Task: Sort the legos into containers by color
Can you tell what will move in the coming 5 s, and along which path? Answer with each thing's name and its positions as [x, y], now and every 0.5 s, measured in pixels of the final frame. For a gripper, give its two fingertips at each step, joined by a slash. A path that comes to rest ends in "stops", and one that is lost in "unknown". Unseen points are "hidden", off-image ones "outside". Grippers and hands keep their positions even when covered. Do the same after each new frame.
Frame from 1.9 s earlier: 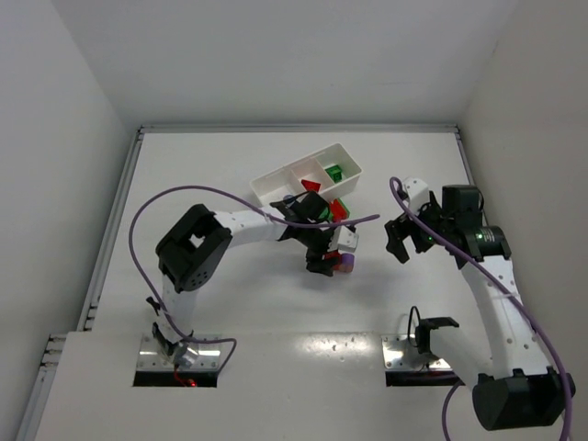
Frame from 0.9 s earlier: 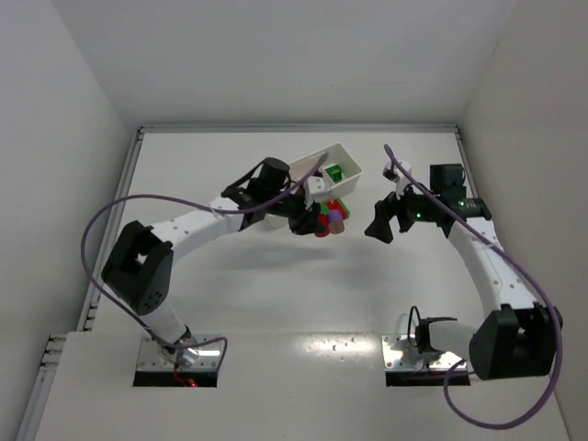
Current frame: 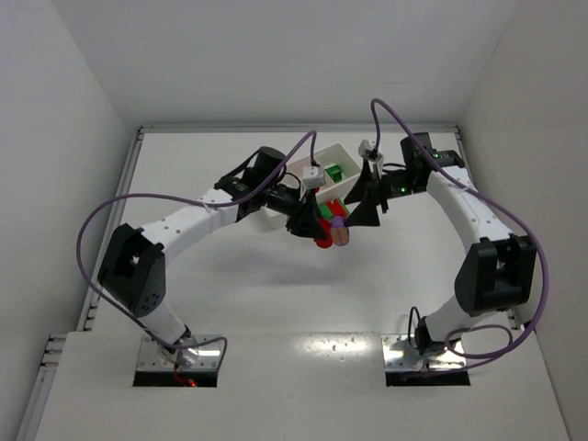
rounded red lego: [323, 234] [323, 235] [316, 241] [319, 234] [323, 227] [321, 224] [300, 193] [311, 185] stops
purple lego with orange print: [336, 232] [336, 232] [329, 238] [331, 230] [335, 222] [336, 223] [342, 225] [346, 226] [342, 217] [337, 211] [335, 214]
purple lego with orange print: [344, 231] [344, 232] [336, 237] [338, 229] [342, 222] [343, 223] [349, 225] [353, 226] [349, 217] [344, 211] [342, 214]
robot's left gripper: [328, 228]/[327, 236] [328, 229]/[327, 237] [317, 239]/[317, 248] [326, 221]/[326, 230] [328, 220]/[328, 229] [327, 221]/[327, 230] [302, 184]/[305, 192] [311, 170]/[316, 175] [315, 165]/[324, 174] [310, 187]/[311, 199] [320, 193]/[320, 206]
robot's right gripper: [343, 223]/[343, 203] [344, 225]/[342, 204] [344, 226]/[343, 205] [338, 238]/[334, 217] [333, 236]/[331, 224] [331, 230]/[330, 223] [335, 232]/[336, 224] [339, 232]/[340, 224] [339, 228]/[340, 221] [331, 214]/[331, 209] [329, 218]/[328, 214]

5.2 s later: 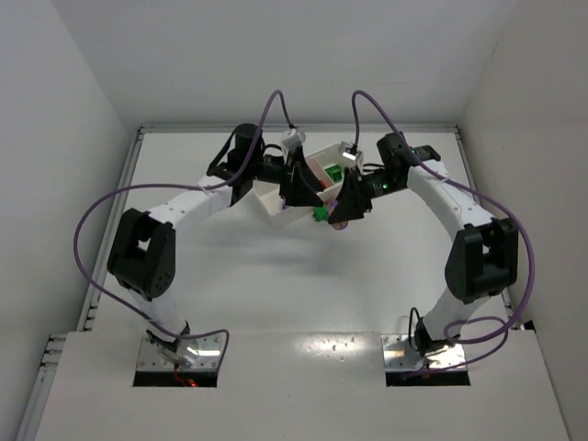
purple lego with orange print: [334, 215] [334, 216] [334, 216] [334, 215] [333, 214] [333, 213] [333, 215] [331, 220] [328, 223] stops
robot's left gripper: [325, 189]/[324, 203] [330, 194]/[329, 207] [330, 196]/[329, 208] [331, 201]/[329, 213] [331, 203]/[330, 210] [331, 204]/[330, 209] [331, 205]/[330, 210] [330, 210]/[329, 216] [327, 212]/[326, 218] stops

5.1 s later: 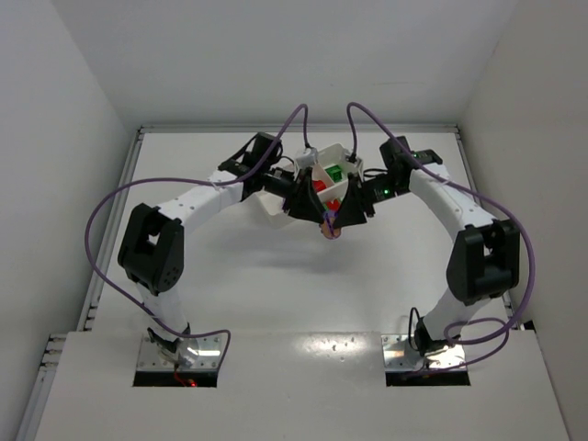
purple lego with orange print: [327, 225] [314, 220] [291, 195] [274, 194] [272, 206] [273, 209] hidden hidden hidden hidden hidden
purple lego with orange print: [334, 224] [347, 215] [354, 205] [344, 183] [315, 173] [285, 192] hidden hidden hidden hidden hidden
robot's left gripper: [325, 214]/[324, 220] [312, 216]/[312, 222] [291, 175]/[293, 181] [269, 188]/[273, 193] [260, 169]/[276, 181] [227, 134]/[245, 138] [235, 157]/[252, 167] [297, 225]/[300, 235] [298, 216]/[309, 232] [307, 200]/[321, 218] [307, 201]/[324, 223]
robot's right gripper: [334, 224]/[334, 219] [345, 217]/[346, 212] [354, 207]/[355, 202] [345, 184]/[348, 179] [311, 174]/[315, 170] [282, 189]/[286, 184] [277, 196]/[287, 185] [336, 147]/[358, 135] [386, 170]/[410, 163] [391, 172]/[416, 165] [392, 176]/[416, 169]

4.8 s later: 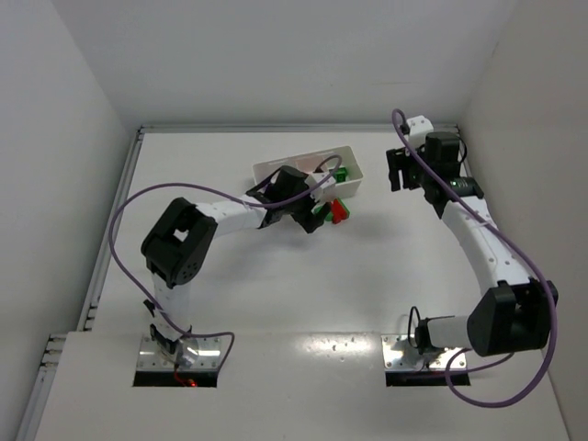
red and green lego pair: [329, 212] [329, 212] [329, 213] [330, 217] [322, 222] [327, 228] [332, 229] [334, 229] [333, 229] [337, 236] [373, 267]
long red lego: [340, 209] [340, 209] [340, 210] [340, 213] [331, 218] [336, 224] [341, 225] [344, 225] [344, 225] [346, 227] [352, 234]
flat green lego: [344, 208] [344, 208] [344, 208] [343, 210] [335, 215] [339, 221] [346, 223] [348, 222] [349, 222] [351, 224] [357, 232]
robot's left gripper: [307, 201]/[323, 223] [308, 208]/[324, 228] [318, 207]/[331, 225] [319, 217]/[324, 225] [310, 217]/[315, 227] [314, 225]/[319, 235] [321, 223]/[326, 233] [321, 223]/[325, 233] [319, 224]/[324, 235] [314, 226]/[319, 236] [314, 223]/[319, 233]
robot's right gripper: [391, 175]/[416, 168] [393, 177]/[417, 170] [394, 177]/[418, 171] [394, 177]/[417, 171] [353, 206]/[364, 204] [344, 208]/[349, 209] [340, 213]/[346, 215] [336, 223]/[338, 224] [336, 227]/[337, 228] [338, 228]/[339, 229] [347, 238]/[351, 236]

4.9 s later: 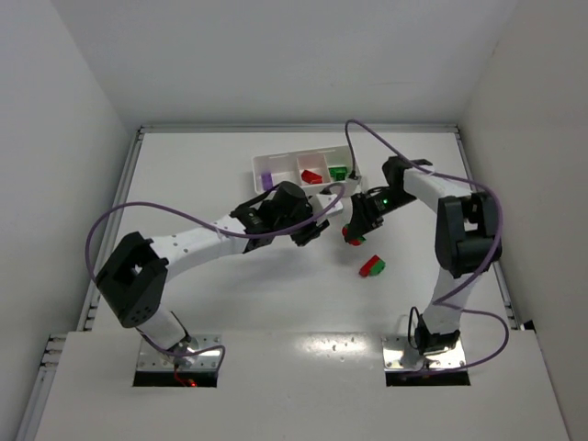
long red lego: [351, 236] [358, 226] [366, 225] [370, 225] [362, 224] [354, 218] [346, 221] [343, 224] stops
flat green lego: [356, 233] [362, 223] [370, 223] [374, 223] [366, 221] [359, 216] [350, 218] [346, 220] stops
robot's left gripper: [315, 224]/[320, 234] [295, 175]/[303, 182] [322, 152]/[329, 157] [338, 167]/[348, 174] [337, 166]/[350, 176] [318, 192]/[320, 202] [326, 205]/[326, 214] [338, 207]/[338, 216] [339, 211]/[339, 216] stops
robot's right gripper: [346, 240]/[349, 238] [354, 226]/[359, 222] [361, 227]/[367, 223] [365, 226]/[372, 223] [359, 226]/[365, 224] [347, 221]/[347, 219] [340, 224]/[338, 221] [336, 227]/[334, 224] stops

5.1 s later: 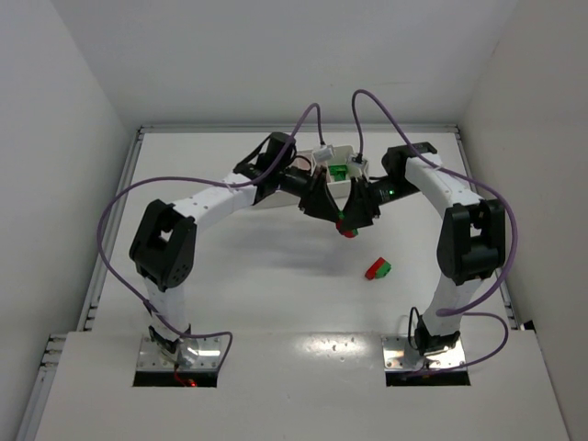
long red lego: [345, 228] [342, 233] [340, 237] [339, 238] [338, 239] [333, 241] [314, 248] [305, 233] [298, 202] [299, 163] [310, 163]
flat green lego: [348, 224] [347, 230] [345, 234] [344, 235] [343, 236] [341, 236] [351, 219] [353, 190] [348, 156] [342, 172] [342, 172]
robot's left gripper: [341, 216]/[341, 220] [338, 226]/[337, 231] [337, 226]/[337, 231] [337, 226]/[336, 231] [336, 227]/[336, 232] [330, 227]/[329, 233] [314, 241]/[313, 246] [302, 221]/[303, 227] [292, 194]/[295, 200] [289, 158]/[295, 164] [304, 153]/[310, 156]
robot's right gripper: [339, 230]/[337, 225] [339, 227]/[337, 223] [339, 227]/[338, 224] [339, 229]/[337, 224] [338, 229]/[337, 226] [335, 229]/[334, 225] [348, 214]/[347, 210] [349, 183]/[352, 180] [344, 147]/[350, 145] [334, 158]/[348, 155] [361, 155]/[379, 146]

